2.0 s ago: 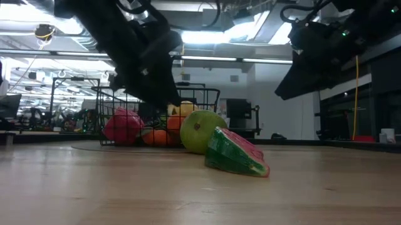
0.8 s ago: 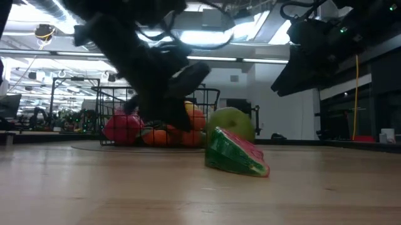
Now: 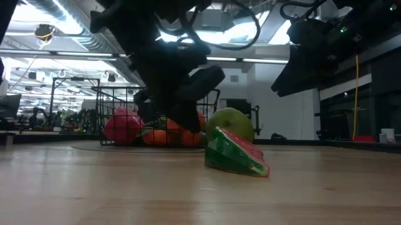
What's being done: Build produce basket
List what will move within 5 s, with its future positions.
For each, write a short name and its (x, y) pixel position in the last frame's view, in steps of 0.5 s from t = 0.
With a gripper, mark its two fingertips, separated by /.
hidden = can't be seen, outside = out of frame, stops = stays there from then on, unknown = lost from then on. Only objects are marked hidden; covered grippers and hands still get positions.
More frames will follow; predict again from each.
green pear: (229, 131) (253, 130) (248, 130) (217, 131) (214, 131) (213, 132) (216, 133) (214, 133) (208, 133) (199, 133) (196, 133)
watermelon slice: (235, 154) (235, 154) (235, 154) (235, 154) (235, 154) (235, 154) (235, 154) (235, 154) (234, 155) (228, 156) (225, 157)
robot's left gripper: (198, 129)/(198, 129) (225, 116)/(225, 116) (241, 89)/(242, 89) (211, 55)/(211, 55) (164, 69)/(164, 69) stops
robot's right gripper: (272, 90)/(278, 95) (272, 89)/(278, 95) (260, 77)/(267, 84) (249, 109)/(257, 113) (226, 129)/(234, 129) (239, 147)/(243, 148) (244, 142)/(251, 142) (254, 147)/(257, 147) (244, 147)/(246, 148) (232, 153)/(234, 154) (231, 154)/(233, 154)

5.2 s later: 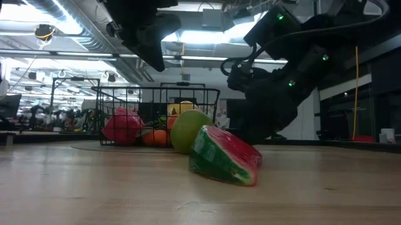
green pear: (196, 133) (196, 133) (201, 129) (200, 59) (165, 22) (154, 60) (144, 98) (137, 121) stops
watermelon slice: (224, 157) (224, 157) (224, 157) (224, 157) (224, 157) (224, 157) (224, 157) (224, 157) (223, 157) (219, 158) (216, 158)
robot's left gripper: (163, 69)/(163, 69) (163, 69)/(163, 69) (160, 70)/(161, 70) (138, 60)/(138, 60) (126, 33)/(126, 33) (118, 39)/(118, 39) (117, 38)/(118, 38) (129, 38)/(129, 38) (153, 63)/(153, 63) (140, 82)/(140, 82) (135, 81)/(135, 81)
robot's right gripper: (226, 158)/(228, 157) (225, 159)/(227, 159) (229, 150)/(230, 150) (219, 82)/(219, 82) (175, 42)/(175, 42) (155, 67)/(158, 69) (214, 63)/(216, 66) (283, 62)/(279, 66) (256, 118)/(253, 121) (245, 123)/(240, 122) (247, 157)/(239, 153)

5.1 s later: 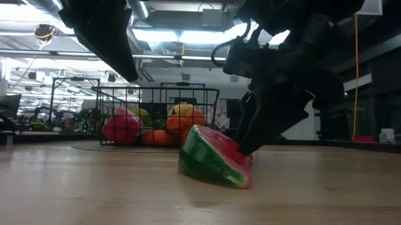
watermelon slice: (215, 158) (195, 154) (180, 144) (182, 104) (191, 54) (193, 16) (187, 1) hidden hidden (158, 117) (158, 117)
robot's left gripper: (135, 81)/(135, 81) (135, 81)/(135, 81) (136, 80)/(136, 80) (135, 80)/(135, 80) (125, 74)/(125, 74) (125, 74)/(125, 74) (125, 74)/(125, 74) (125, 74)/(125, 74) (126, 74)/(126, 74) stops
robot's right gripper: (246, 158)/(238, 155) (239, 155)/(238, 156) (233, 151)/(233, 151) (221, 108)/(221, 108) (229, 65)/(229, 65) (225, 28)/(225, 28) (208, 14)/(208, 14) (204, 9)/(204, 9) (204, 50)/(204, 50) (195, 67)/(199, 70) (183, 51)/(186, 62)

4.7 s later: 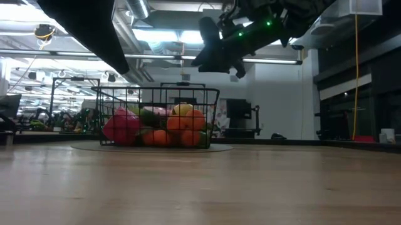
red-yellow mango: hidden hidden hidden hidden hidden (396, 142) (302, 138) (285, 137) (288, 138) (296, 139) (307, 139)
robot's right gripper: (193, 65)/(199, 70) (200, 39)/(200, 56) (353, 95)/(359, 111) outside outside outside (348, 125)/(354, 132) (313, 109)/(315, 108) (296, 111)/(289, 112) (303, 131)/(280, 128) (311, 162)/(294, 155)

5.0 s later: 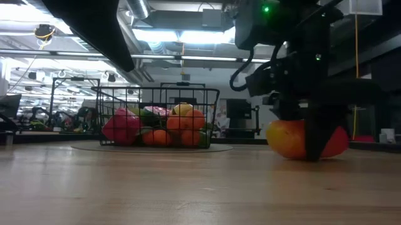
red-yellow mango: (307, 139) (257, 57) hidden hidden hidden hidden hidden hidden (167, 7) (176, 27) (153, 92)
pale yellow fruit: (184, 116) (184, 116) (184, 116) (184, 116) (184, 116) (184, 116) (184, 116) (184, 116) (184, 116) (184, 116) (195, 117)
robot's left gripper: (133, 71)/(133, 71) (131, 70)/(131, 70) (108, 57)/(108, 56) (98, 60)/(98, 60) (90, 64)/(90, 64) (77, 32)/(77, 33) (84, 64)/(84, 64) (108, 70)/(108, 69) (99, 66)/(98, 66) (83, 50)/(81, 50) (81, 50)/(79, 50)
robot's right gripper: (311, 162)/(294, 155) (260, 77)/(256, 68) (182, 48)/(188, 47) outside outside outside outside outside outside (164, 31)/(172, 40) (167, 36)/(177, 47)

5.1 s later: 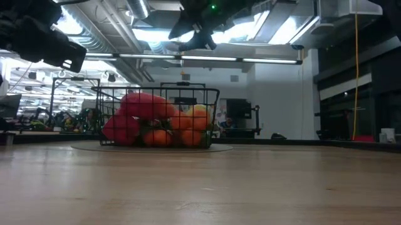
robot's left gripper: (78, 52)/(76, 51) (69, 46)/(67, 45) (79, 41)/(78, 40) (84, 42)/(82, 41) stops
robot's right gripper: (169, 38)/(179, 49) (188, 54)/(200, 70) (188, 51)/(197, 57) (211, 91)/(214, 95) (285, 125)/(270, 116) (395, 101)/(350, 110) outside/(358, 66) (351, 64)/(332, 81) (334, 70)/(323, 85) (323, 43)/(311, 65) (323, 43)/(311, 65)

